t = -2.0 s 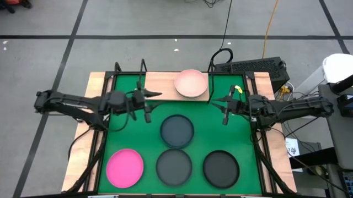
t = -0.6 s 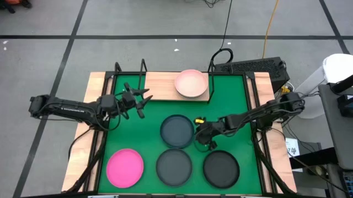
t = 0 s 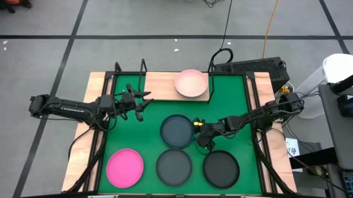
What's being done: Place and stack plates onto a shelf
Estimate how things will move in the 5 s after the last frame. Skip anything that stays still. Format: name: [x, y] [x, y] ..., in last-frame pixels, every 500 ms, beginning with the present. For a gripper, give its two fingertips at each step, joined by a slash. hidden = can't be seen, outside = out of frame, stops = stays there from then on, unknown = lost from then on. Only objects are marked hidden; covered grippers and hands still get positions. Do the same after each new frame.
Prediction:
dark blue plate: [177, 131] [177, 131] [178, 128] [177, 111] [165, 88] [157, 77] [160, 79] [158, 83] [160, 85] stops
robot's left gripper: [151, 93]/[154, 99] [151, 93]/[153, 100] [151, 93]/[153, 100] [148, 91]/[151, 97] [141, 85]/[144, 92] [136, 79]/[139, 86] [136, 80]/[140, 86] [137, 80]/[140, 87] [137, 80]/[140, 87] [140, 85]/[142, 92] [154, 104]/[156, 110]
robot's right gripper: [192, 139]/[189, 135] [193, 140]/[190, 135] [191, 137]/[189, 135] [185, 128]/[185, 128] [167, 95]/[167, 95] [160, 94]/[160, 94] [161, 94]/[161, 94] [161, 96]/[161, 96] [161, 97]/[161, 96] [167, 102]/[166, 101] [190, 112]/[190, 110]

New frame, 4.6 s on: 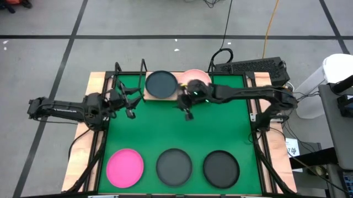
gray plate: [174, 167] [174, 167] [174, 167] [174, 167] [173, 161] [169, 130] [163, 77] [162, 79] [161, 82] stops
robot's left gripper: [142, 88]/[145, 95] [157, 109]/[158, 115] [162, 138]/[163, 143] [164, 148]/[165, 153] [165, 151]/[165, 152] [161, 110]/[161, 110] [150, 63]/[151, 63] [153, 66]/[154, 67] [151, 65]/[153, 68] [149, 53]/[153, 58] [155, 72]/[157, 76]
robot's right gripper: [170, 106]/[170, 105] [194, 112]/[195, 110] [201, 115]/[201, 108] [201, 121]/[201, 114] [201, 121]/[201, 113] [203, 120]/[203, 112] [204, 119]/[204, 111] [203, 120]/[204, 112] [203, 120]/[203, 112] [203, 114]/[205, 106] [206, 125]/[205, 118]

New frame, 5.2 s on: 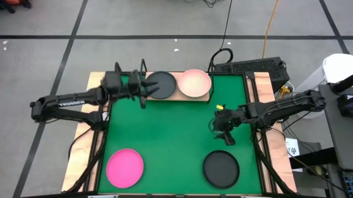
black plate: [221, 169] [221, 169] [221, 169] [212, 160] [180, 116] [168, 94] [162, 79] [161, 81] [160, 83] stops
robot's left gripper: [158, 82]/[159, 87] [159, 95]/[160, 100] [159, 97]/[160, 102] [159, 96]/[160, 101] [153, 85]/[155, 90] [151, 86]/[153, 91] [151, 86]/[153, 92] [152, 90]/[153, 95] [146, 112]/[147, 116] [138, 136]/[138, 140] [134, 146]/[134, 150]
robot's right gripper: [214, 138]/[212, 132] [218, 148]/[216, 143] [217, 154]/[215, 149] [211, 147]/[211, 147] [183, 103]/[183, 103] [172, 66]/[172, 66] [171, 67]/[172, 66] [170, 68]/[172, 64] [183, 98]/[183, 92] [197, 114]/[196, 108] [197, 118]/[197, 112]

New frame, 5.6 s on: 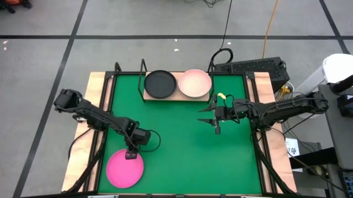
magenta plate: [125, 168] [141, 139] [157, 111] [166, 92] [162, 87] [159, 83] stops
robot's left gripper: [135, 150]/[135, 154] [138, 151]/[138, 151] [157, 114]/[157, 114] [153, 68]/[154, 68] [151, 68]/[151, 68] [149, 68]/[152, 71] [146, 62]/[147, 65] [137, 82]/[137, 82] [131, 94]/[131, 94] [129, 100]/[129, 100] [135, 105]/[135, 105]
robot's right gripper: [197, 119]/[197, 112] [197, 119]/[197, 112] [198, 118]/[197, 111] [200, 117]/[199, 110] [200, 118]/[199, 112] [200, 118]/[199, 112] [210, 115]/[210, 108] [227, 111]/[227, 105] [230, 109]/[230, 109] [227, 113]/[227, 112] [227, 113]/[227, 113]

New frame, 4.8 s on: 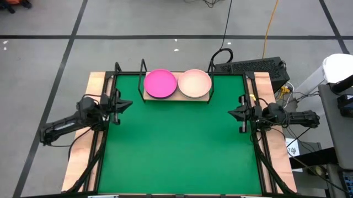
robot's left gripper: [132, 103]/[132, 103] [135, 107]/[135, 107] [137, 109]/[137, 109] stops
robot's right gripper: [227, 113]/[227, 113] [225, 114]/[225, 114] [223, 115]/[223, 115] [221, 118]/[221, 118] stops

